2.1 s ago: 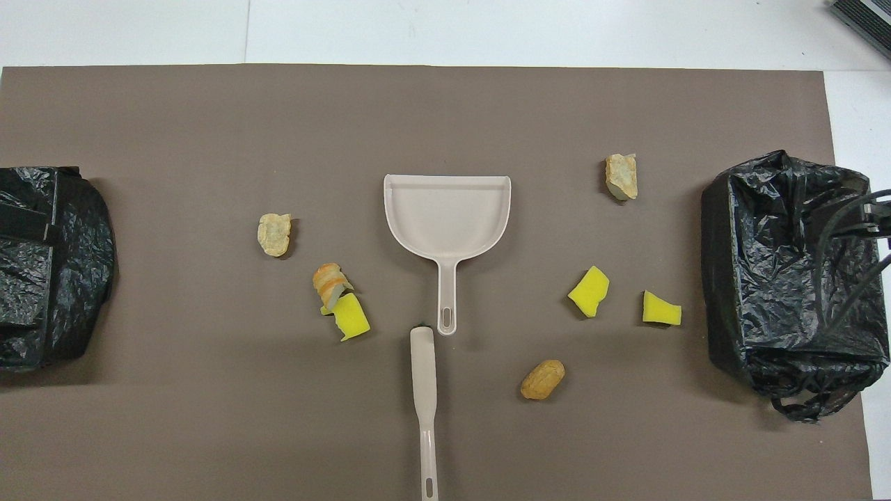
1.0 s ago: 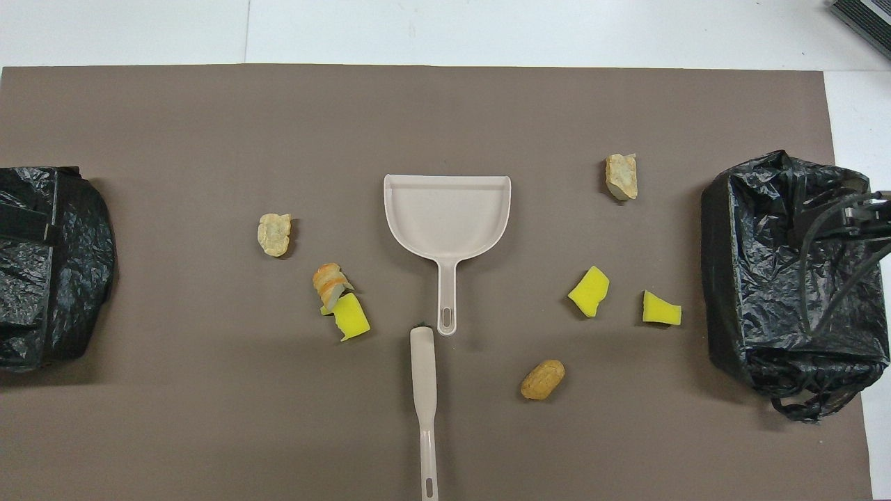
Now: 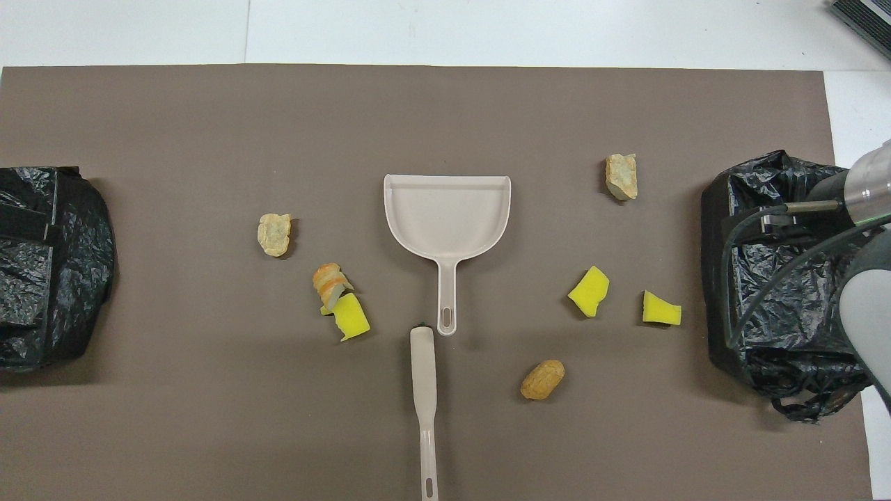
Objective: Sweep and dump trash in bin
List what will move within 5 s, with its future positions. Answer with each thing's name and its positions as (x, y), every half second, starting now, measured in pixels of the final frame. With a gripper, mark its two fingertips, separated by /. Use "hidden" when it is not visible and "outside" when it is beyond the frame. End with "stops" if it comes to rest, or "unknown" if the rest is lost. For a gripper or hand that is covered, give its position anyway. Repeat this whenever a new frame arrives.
robot's left gripper: (45, 234)/outside (45, 234)/outside (45, 234)/outside (45, 234)/outside (45, 234)/outside (45, 234)/outside (106, 254)/(27, 246) (232, 366)/(158, 353) (268, 393)/(198, 381) (274, 392)/(206, 381) (330, 418)/(267, 408)
robot's right gripper: (804, 237)/(728, 238) (797, 239)/(722, 241) (795, 240)/(721, 242) (686, 250)/(615, 250) (556, 269)/(493, 264) (498, 275)/(441, 265) (480, 299)/(429, 293) (476, 299)/(438, 297) (469, 294)/(445, 294) (469, 294)/(447, 294) (471, 292)/(453, 293)

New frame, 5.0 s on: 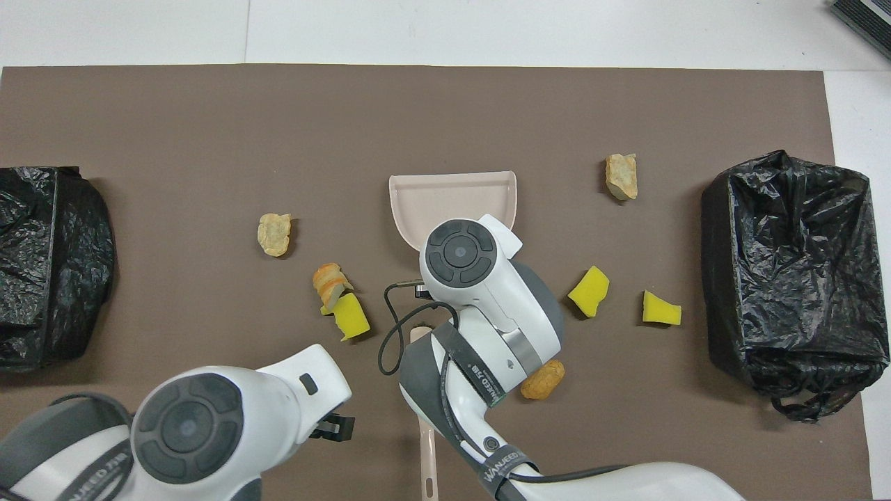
beige dustpan: (454, 225) (489, 197) (517, 200) (526, 211) (520, 219) (491, 249) (468, 291) (469, 310) (464, 326) (456, 335) (445, 341)
beige hand brush: (425, 409) (425, 409) (425, 409) (418, 409) (362, 365) (264, 285) (205, 224) (221, 236) (264, 296) (298, 326) (334, 338)
pale round pastry piece: (274, 234) (274, 234) (274, 234) (274, 234) (274, 234) (274, 234) (274, 234) (280, 241) (313, 279) (344, 297) (372, 304)
orange striped croissant piece: (331, 285) (331, 285) (331, 285) (331, 285) (331, 285) (331, 285) (331, 285) (333, 286) (343, 294) (369, 313) (383, 318)
yellow sponge piece: (351, 316) (351, 316) (351, 316) (351, 316) (351, 316) (351, 316) (351, 316) (353, 317) (366, 324) (389, 342) (385, 348)
robot's left gripper: (333, 419)/(270, 409) (412, 451)/(353, 443) (445, 445)/(394, 443) (425, 443)/(410, 443) (369, 403)/(353, 401) (256, 319)/(240, 317) (188, 252)/(174, 246) (197, 267)/(185, 259) (253, 328)/(240, 321) (293, 353)/(279, 348) (331, 366)/(317, 363)
robot's right gripper: (471, 292)/(453, 293) (528, 262)/(510, 267) (578, 255)/(562, 266) (601, 254)/(589, 268) (601, 251)/(591, 266) (575, 265)/(570, 283) (555, 293)/(553, 312) (554, 295)/(554, 313) (546, 306)/(547, 324) (539, 313)/(541, 331) (527, 321)/(529, 340)

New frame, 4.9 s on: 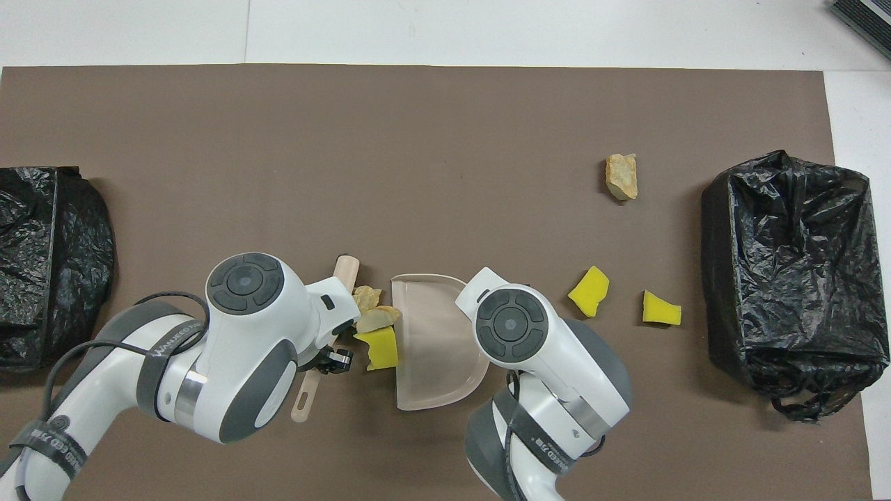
beige dustpan: (445, 341) (445, 341) (456, 327) (473, 308) (480, 290) (481, 268) (516, 255) (596, 242) (712, 241) (830, 276) (850, 281)
beige hand brush: (326, 335) (383, 351) (398, 349) (377, 333) (356, 323) (355, 328) (368, 352) (403, 408) (432, 445) stops
pale round pastry piece: (365, 303) (414, 311) (433, 308) (435, 297) (441, 281) (455, 254) (486, 243) (566, 231) (682, 231) (795, 262) (807, 266)
orange striped croissant piece: (377, 319) (430, 319) (466, 310) (486, 296) (495, 279) (495, 257) (529, 246) (606, 232) (722, 232) (839, 262) (852, 262)
yellow sponge piece: (380, 348) (429, 343) (466, 332) (486, 318) (494, 301) (494, 281) (529, 269) (610, 257) (728, 256) (846, 286) (852, 286)
robot's left gripper: (324, 364)/(310, 361) (380, 372)/(366, 370) (419, 386)/(403, 385) (373, 353)/(357, 354) (364, 354)/(348, 355) (362, 357)/(346, 358) (368, 374)/(352, 374) (416, 439)/(400, 440) (444, 481)/(429, 483) (447, 473)/(427, 475) (440, 431)/(385, 437)
robot's right gripper: (528, 321)/(530, 339) (527, 321)/(528, 339) (541, 310)/(541, 328) (562, 294)/(563, 312) (572, 284)/(572, 302) (567, 261)/(566, 279) (608, 251)/(607, 270) (692, 236)/(693, 256) (830, 238)/(829, 258) outside outside

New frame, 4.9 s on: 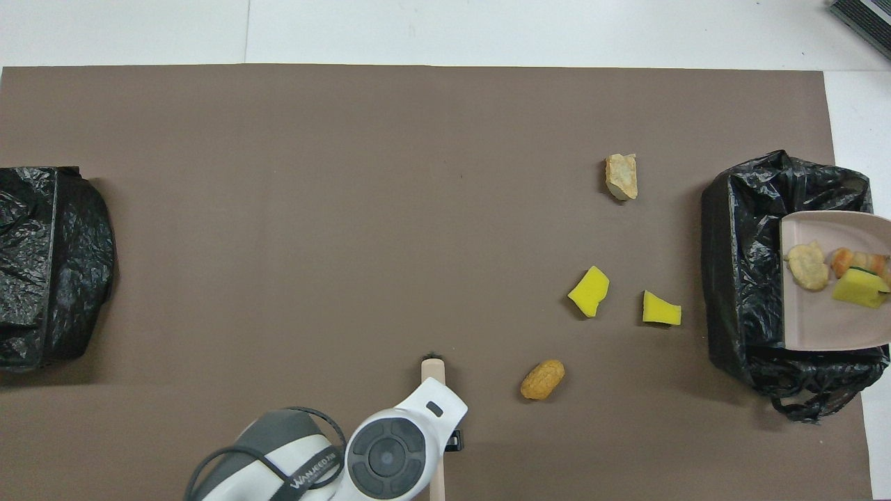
beige dustpan: (849, 281) (855, 281) (862, 278) (788, 250) (651, 220) (557, 217) (484, 221) (443, 214) (436, 201) stops
orange striped croissant piece: (860, 264) (786, 248) (771, 245) hidden (770, 245) hidden (770, 245) stops
yellow sponge piece: (860, 288) (790, 269) (782, 266) hidden (782, 266) hidden (782, 266) stops
robot's left gripper: (444, 440)/(390, 445) (345, 338)/(288, 340) (182, 269)/(118, 265) (62, 248)/outside (66, 226)/outside (63, 237)/outside stops
robot's right gripper: outside outside outside outside (749, 267)/(735, 285) (610, 292)/(591, 300) (508, 304)/(489, 306) (453, 283)/(435, 284) (447, 272)/(426, 272) (454, 309)/(398, 311) (467, 391)/(410, 398)

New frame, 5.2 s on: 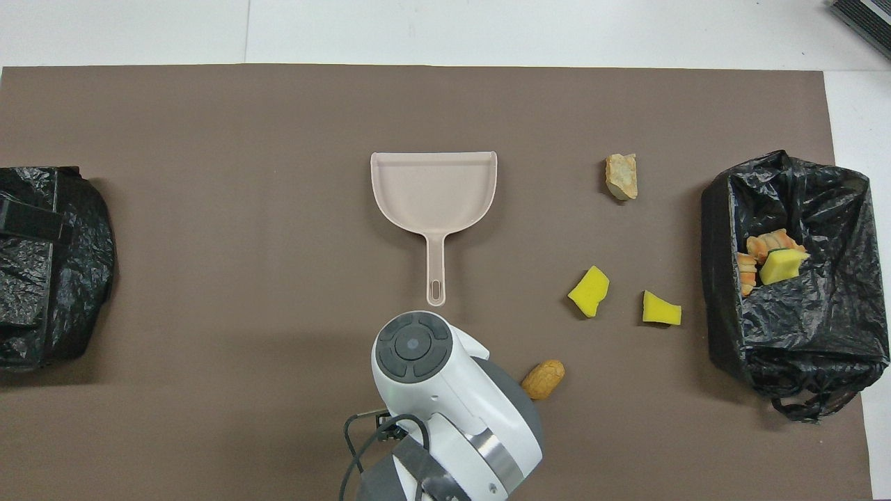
beige dustpan: (434, 203) (434, 203) (434, 203) (434, 203) (434, 203) (434, 203) (437, 203) (407, 191) (372, 196) (362, 266) (360, 305)
beige hand brush: (434, 438) (434, 438) (434, 438) (434, 438) (437, 441) (468, 449) (557, 430) (654, 379) (673, 356) (603, 355) (531, 365)
yellow sponge piece: (589, 291) (589, 291) (589, 291) (589, 291) (589, 291) (589, 291) (589, 291) (589, 291) (589, 291) (560, 297) (496, 306)
robot's left gripper: (58, 234)/outside (84, 237)/(3, 228) (265, 245)/(196, 233) (404, 251)/(346, 248) (448, 266)/(395, 262) (462, 271)/(410, 269) (444, 267)/(426, 266) (406, 255)/(388, 254) (319, 262)/(302, 251) (287, 312)/(276, 295) (272, 371)/(267, 352)
robot's right gripper: (466, 424)/(408, 433) (466, 444)/(410, 453) (472, 477)/(420, 487) (457, 490)/(422, 490) (448, 493)/(433, 493) outside (574, 497)/(556, 496) (674, 428)/(657, 426) (694, 393)/(678, 393) (626, 392)/(611, 392) (533, 390)/(519, 390)

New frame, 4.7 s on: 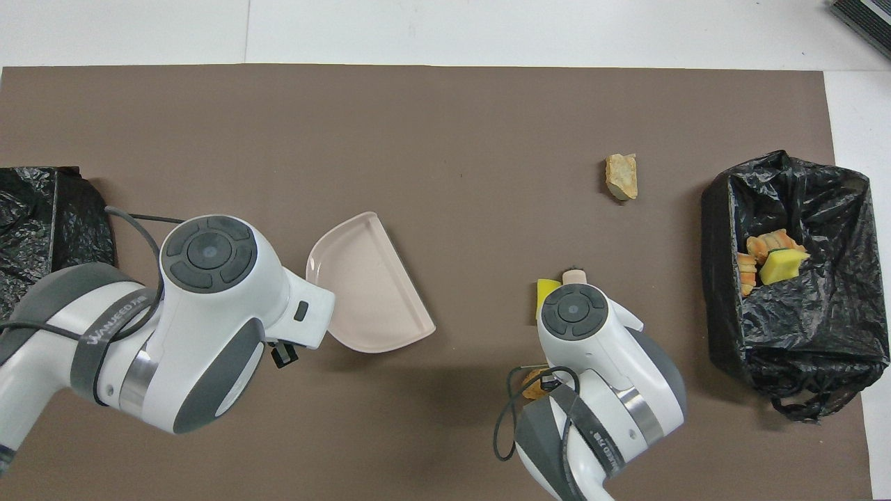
beige dustpan: (361, 289) (360, 312) (359, 335) (353, 328) (369, 326) (383, 328) (392, 338) (392, 341) (387, 345) (383, 341) (381, 332)
beige hand brush: (578, 355) (511, 369) (444, 384) (439, 395) (523, 402) (591, 414) (599, 431) (570, 425) (505, 408) (464, 396) (448, 387)
yellow sponge piece: (550, 299) (473, 309) (395, 320) (375, 321) (389, 318) (403, 319) (412, 330) (411, 333) (406, 337) (388, 336) (367, 332)
yellow and green sponge piece: hidden hidden (423, 340) (409, 356) (437, 361) (458, 368) (467, 376) (469, 379) (453, 377) (421, 373) (390, 369)
golden brown nugget: (543, 379) (543, 379) (543, 379) hidden hidden (543, 379) (543, 379) (541, 379) (487, 363) (433, 331) (390, 295)
robot's left gripper: (280, 335)/(271, 318) (275, 380)/(271, 362) (277, 368)/(272, 350) (267, 363)/(262, 345) (274, 356)/(269, 339) (300, 356)/(297, 339) (312, 363)/(309, 345) (307, 370)/(304, 352) (303, 377)/(299, 359) (301, 388)/(298, 370) (306, 375)/(301, 358)
robot's right gripper: (595, 392)/(580, 392) (515, 390)/(501, 390) (460, 429)/(446, 432) (442, 444)/(427, 448) (541, 442)/(526, 445) (627, 470)/(611, 472) (630, 494)/(613, 490) (574, 473)/(559, 468) (501, 454)/(487, 449) (428, 435)/(414, 434) (466, 434)/(451, 436)

